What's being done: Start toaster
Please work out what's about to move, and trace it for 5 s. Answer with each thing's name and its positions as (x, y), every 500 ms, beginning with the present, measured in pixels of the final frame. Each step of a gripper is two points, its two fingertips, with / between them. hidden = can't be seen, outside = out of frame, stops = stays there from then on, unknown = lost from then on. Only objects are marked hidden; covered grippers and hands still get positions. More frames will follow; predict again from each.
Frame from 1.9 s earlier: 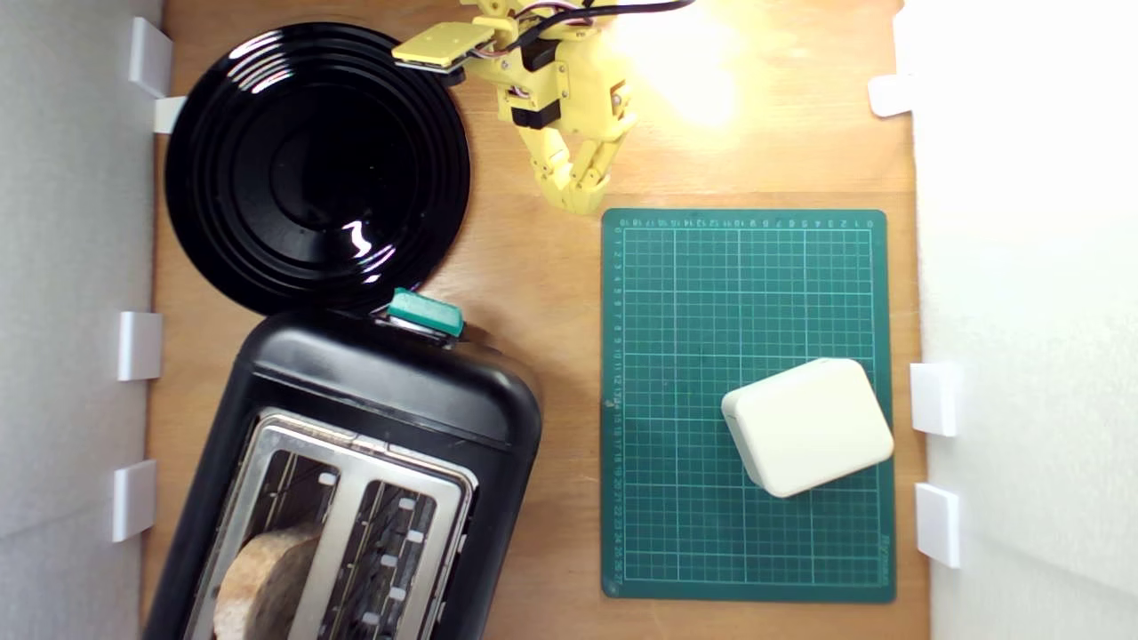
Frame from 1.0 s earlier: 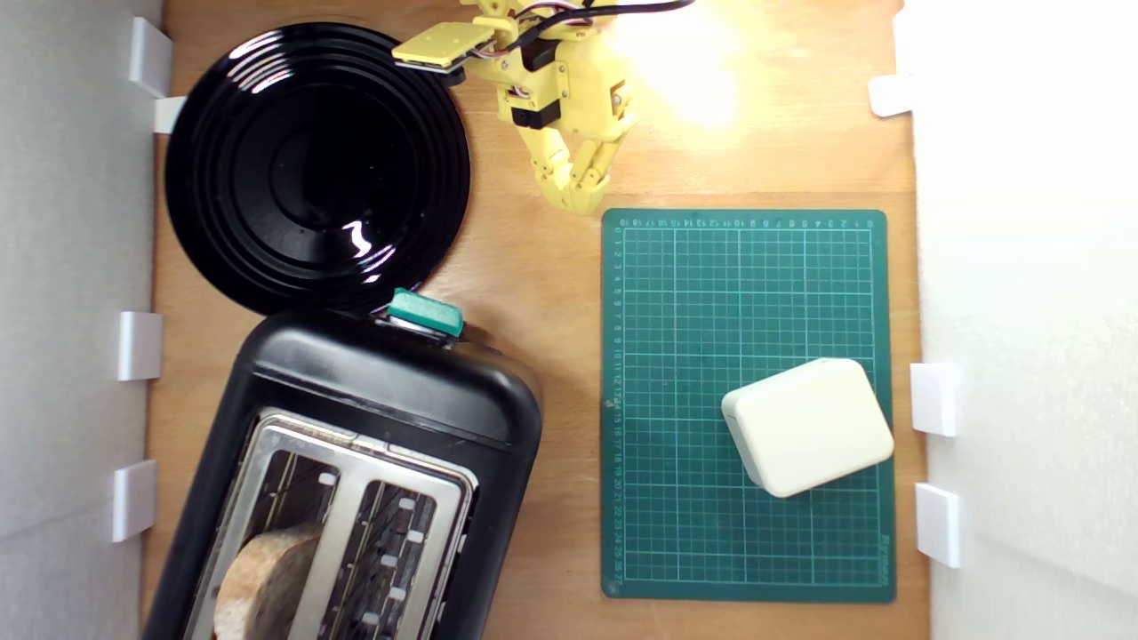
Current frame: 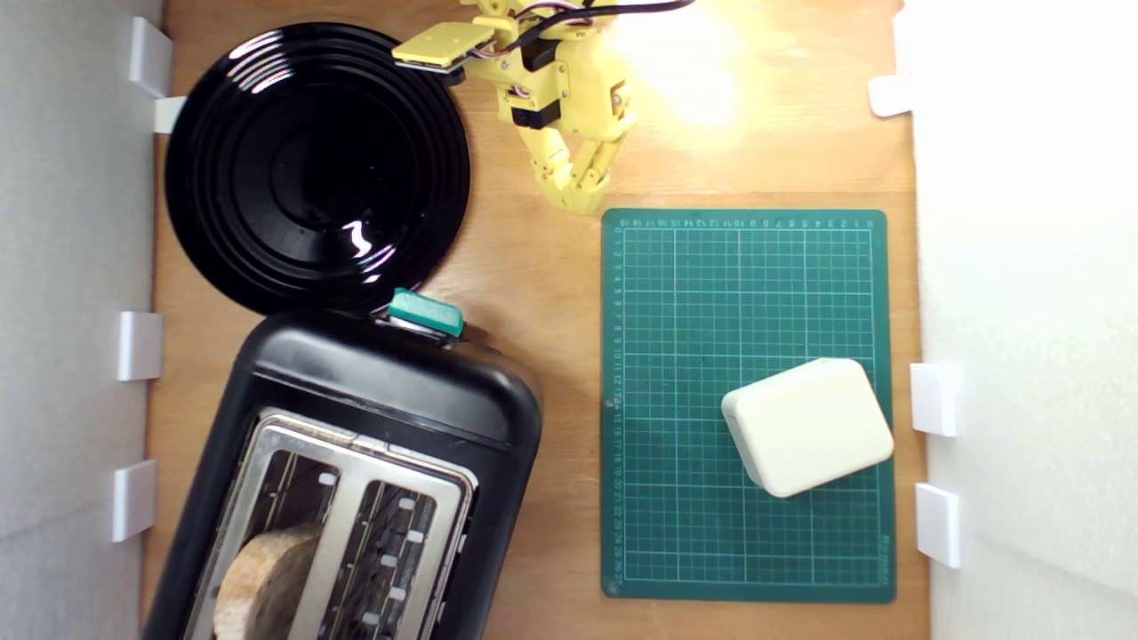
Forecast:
slice of bread: (265, 588) (265, 588) (265, 588) (265, 588) (265, 588) (265, 588) (265, 588) (265, 588) (265, 588) (278, 586) (291, 584)
yellow gripper: (571, 210)/(583, 212) (571, 210)/(583, 212) (565, 210)/(578, 212) (537, 213)/(550, 214) (509, 215)/(523, 217) (480, 258)/(496, 261) (469, 295)/(485, 300) (425, 304)/(441, 309) (418, 313)/(434, 318) (415, 329)/(431, 334) (419, 327)/(435, 332)

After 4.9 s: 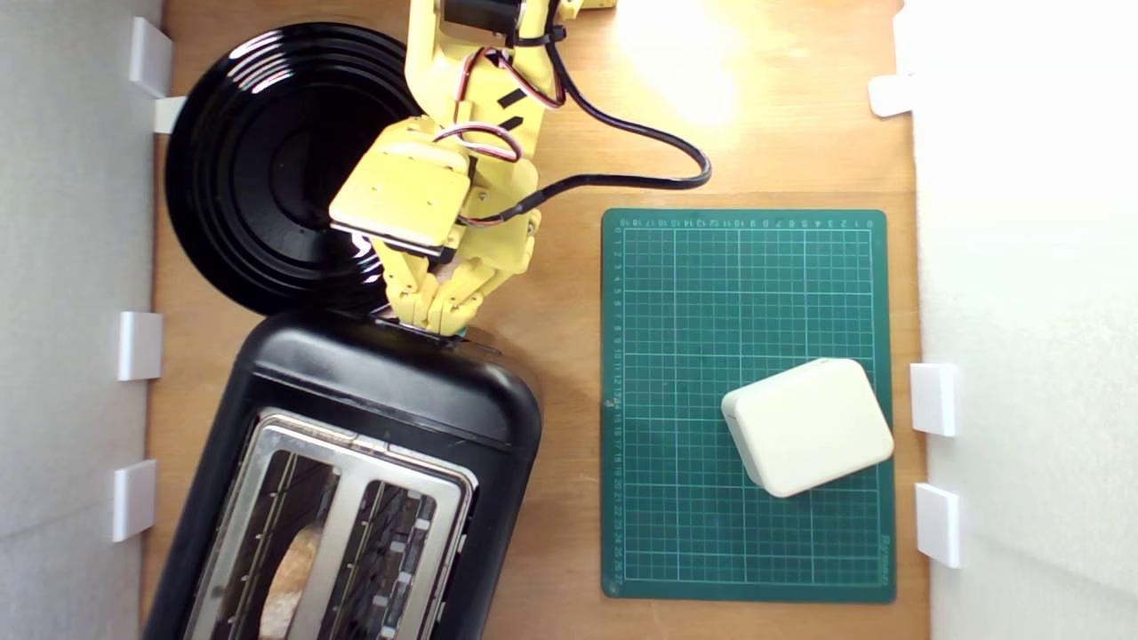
yellow gripper: (420, 327)/(436, 332) (417, 324)/(432, 330) (414, 322)/(429, 327) (420, 324)/(434, 329) (423, 325)/(437, 331) (425, 325)/(439, 331) (425, 325)/(439, 331) (431, 328)/(445, 333) (440, 332)/(454, 336) (441, 325)/(455, 329) (440, 308)/(454, 312)

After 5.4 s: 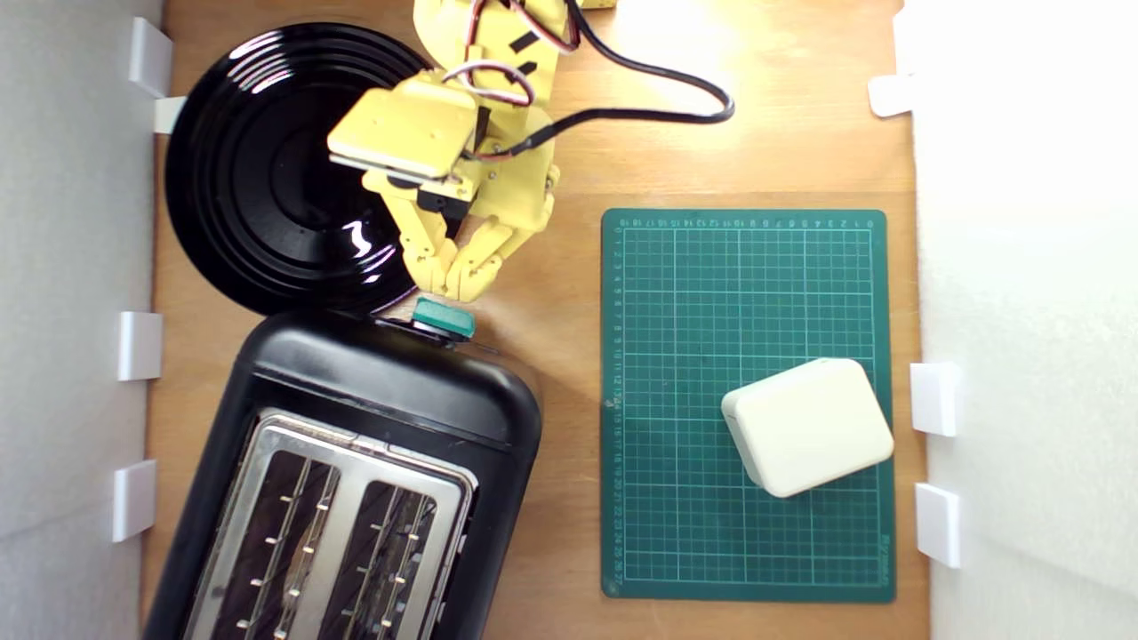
yellow gripper: (439, 293)/(453, 299) (480, 228)/(497, 231) (516, 213)/(530, 213) (523, 215)/(536, 215) (530, 217)/(543, 217) (529, 217)/(542, 217) (539, 209)/(552, 209) (550, 201)/(562, 203) stops

